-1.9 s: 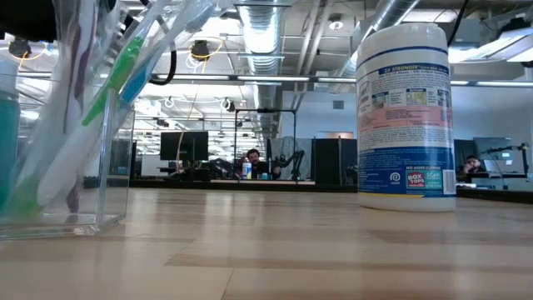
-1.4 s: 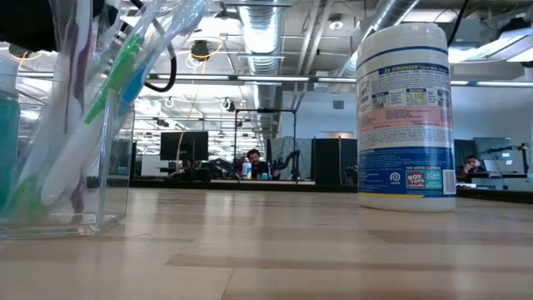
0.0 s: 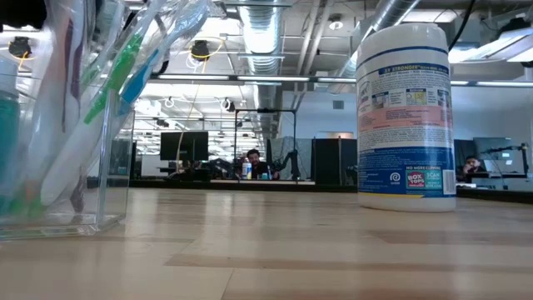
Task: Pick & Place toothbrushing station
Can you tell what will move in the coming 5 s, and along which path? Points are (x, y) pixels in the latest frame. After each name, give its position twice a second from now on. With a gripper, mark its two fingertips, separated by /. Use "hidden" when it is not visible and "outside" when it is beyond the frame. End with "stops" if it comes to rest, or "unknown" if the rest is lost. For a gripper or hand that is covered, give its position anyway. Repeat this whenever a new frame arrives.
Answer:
wrapped orange toothbrush: (57, 99) (66, 101) (70, 104) stops
robot's left gripper: outside outside outside outside outside outside (189, 6)/outside (195, 11)/outside (203, 15)/outside stops
robot's right gripper: outside outside outside outside outside outside outside (458, 36)/(458, 36) (454, 35)/(454, 35) (487, 36)/(487, 36) outside

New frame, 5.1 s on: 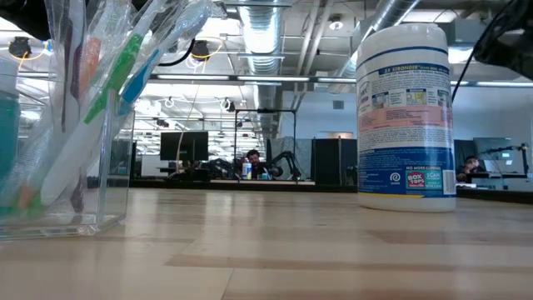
robot's left gripper: (206, 12)/outside (206, 11)/outside (205, 9)/outside (203, 6)/outside (204, 7)/outside (207, 34)/(196, 17) (181, 65)/(171, 50) (175, 78)/(167, 64) stops
robot's right gripper: outside outside outside outside (406, 56)/(406, 56) (401, 74)/(401, 74) (403, 91)/(403, 91) stops

